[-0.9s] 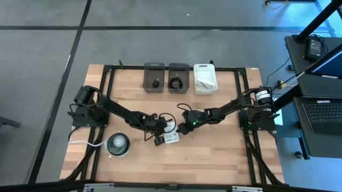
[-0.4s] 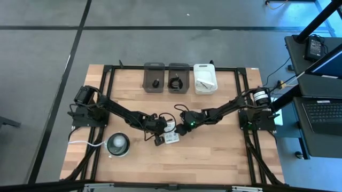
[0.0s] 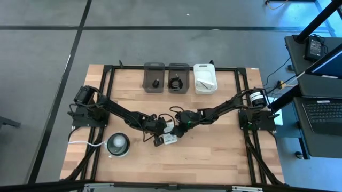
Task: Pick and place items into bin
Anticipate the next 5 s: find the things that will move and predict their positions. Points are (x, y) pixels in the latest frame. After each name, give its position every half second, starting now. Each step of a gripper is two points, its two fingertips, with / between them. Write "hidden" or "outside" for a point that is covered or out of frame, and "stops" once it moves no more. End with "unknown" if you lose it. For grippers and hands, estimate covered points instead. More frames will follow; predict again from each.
white labeled packet: (169, 133) (169, 133) (170, 132) (181, 108) (200, 77) (203, 73) (204, 73) (204, 74) stops
robot's left gripper: (164, 132)/(164, 133) (164, 132)/(164, 133) (161, 120)/(162, 122) (154, 108)/(155, 111) (153, 107)/(154, 110) (152, 106)/(153, 108) stops
robot's right gripper: (171, 134)/(173, 133) (171, 135)/(172, 134) (172, 132)/(172, 131) (179, 111)/(179, 109) (203, 81)/(204, 79) (208, 73)/(209, 71) (209, 77)/(210, 75) (207, 72)/(208, 71) (206, 77)/(207, 76) stops

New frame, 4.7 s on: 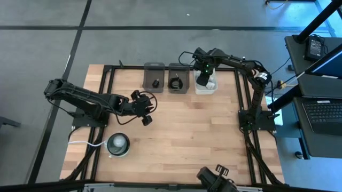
robot's left gripper: (153, 105)/(154, 107) (153, 105)/(154, 107) (151, 104)/(152, 106) (142, 95)/(143, 97) (132, 95)/(133, 96) (131, 96)/(131, 97) (134, 98)/(134, 99) stops
robot's right gripper: (204, 79)/(205, 76) (208, 78)/(209, 75) (200, 70)/(202, 66) (203, 75)/(205, 71) (209, 87)/(210, 83) (217, 91)/(218, 87) (218, 94)/(218, 90) (215, 97)/(215, 93) (212, 103)/(213, 99) (212, 102)/(213, 98) (217, 94)/(218, 90)

